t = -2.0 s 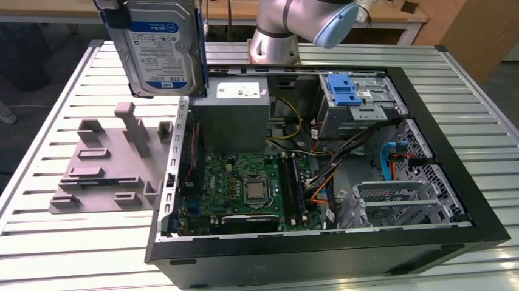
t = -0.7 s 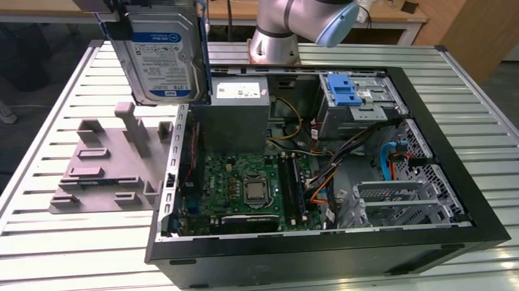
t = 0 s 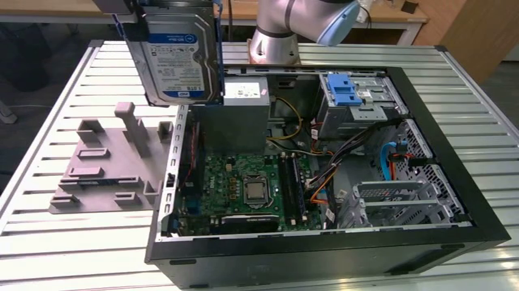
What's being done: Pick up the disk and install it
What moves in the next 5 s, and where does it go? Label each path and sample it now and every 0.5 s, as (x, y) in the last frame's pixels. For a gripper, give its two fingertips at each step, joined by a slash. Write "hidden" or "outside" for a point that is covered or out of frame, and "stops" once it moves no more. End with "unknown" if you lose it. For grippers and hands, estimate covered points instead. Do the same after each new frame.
hard disk in blue caddy: (177, 57) (178, 57) (180, 57) (184, 57) (187, 57) (195, 57) (205, 57) (215, 57) (225, 57) (236, 57) (248, 58)
gripper: (147, 25)/(142, 38) (148, 25)/(143, 38) (149, 25)/(144, 38) (152, 25)/(148, 38) (158, 25)/(153, 38) (166, 26)/(162, 39) (176, 26)/(173, 39) (186, 27)/(183, 40) (196, 27)/(194, 40) (208, 28)/(207, 41) (221, 28)/(221, 41)

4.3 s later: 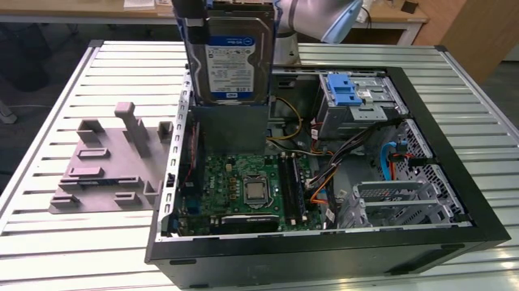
hard disk in blue caddy: (231, 57) (243, 58) (255, 58) (267, 58) (275, 58) (280, 58) (285, 58) (285, 58) (285, 60) (286, 65) (286, 70)
gripper: (203, 28)/(201, 41) (216, 28)/(215, 41) (229, 29)/(229, 42) (241, 29)/(241, 42) (251, 30)/(252, 42) (256, 30)/(257, 43) (257, 30)/(258, 42) (257, 30)/(258, 42) (257, 32)/(258, 44) (258, 37)/(259, 50) (258, 40)/(259, 53)

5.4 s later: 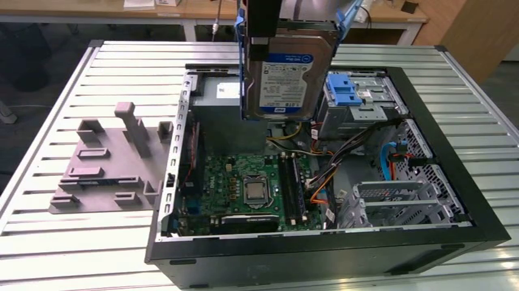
hard disk in blue caddy: (287, 74) (289, 80) (297, 83) (304, 87) (308, 95) (312, 103) (322, 106) (328, 113) (330, 121) (333, 127) (335, 131)
gripper: (259, 43)/(259, 57) (260, 49)/(260, 63) (267, 52)/(268, 67) (276, 55)/(277, 70) (278, 63)/(280, 78) (281, 72)/(283, 88) (291, 76)/(294, 93) (296, 82)/(299, 99) (298, 90)/(301, 108) stops

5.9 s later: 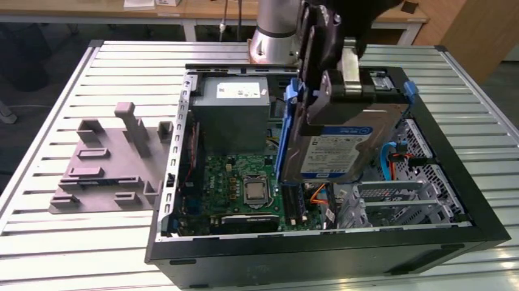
hard disk in blue caddy: (340, 140) (353, 143) (366, 147) (379, 150) (387, 151) (395, 152) (403, 153) (409, 154) (415, 154) (420, 154) (426, 154)
gripper: (306, 108)/(310, 129) (325, 111)/(330, 132) (340, 114)/(346, 134) (347, 121)/(353, 142) (358, 123)/(364, 144) (370, 124)/(378, 145) (375, 124)/(383, 145) (376, 124)/(383, 145) (383, 124)/(391, 145) (392, 124)/(401, 145) (399, 125)/(408, 146)

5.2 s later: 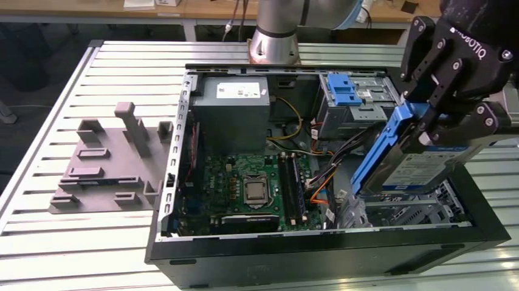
hard disk in blue caddy: (428, 154) (430, 155) (432, 156) (434, 156) (436, 157) (435, 159) (434, 160) (432, 162) (429, 167) (426, 170) (423, 173)
gripper: (401, 125)/(411, 146) (406, 125)/(415, 146) (406, 126)/(416, 146) (409, 127)/(419, 147) (411, 128)/(421, 148) (410, 129)/(419, 149) (409, 131)/(418, 151) (408, 133)/(417, 153) (405, 137)/(414, 157) (401, 142)/(410, 162) (399, 145)/(407, 165)

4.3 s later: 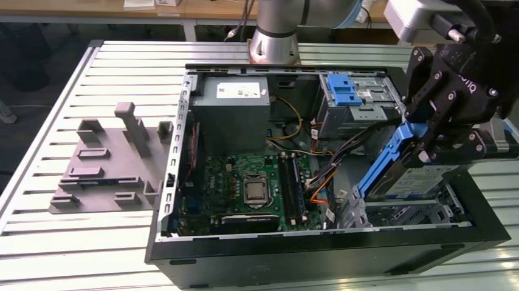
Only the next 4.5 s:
hard disk in blue caddy: (427, 169) (424, 172) (422, 174) (422, 175) (422, 175) (412, 187) (403, 195) (399, 200) (394, 205) (389, 211)
gripper: (402, 141)/(411, 160) (401, 143)/(409, 162) (399, 146)/(407, 165) (398, 146)/(406, 166) (398, 147)/(406, 166) (398, 147)/(406, 166) (397, 144)/(407, 169) (393, 150)/(402, 174) (394, 154)/(400, 171) (394, 164)/(395, 166)

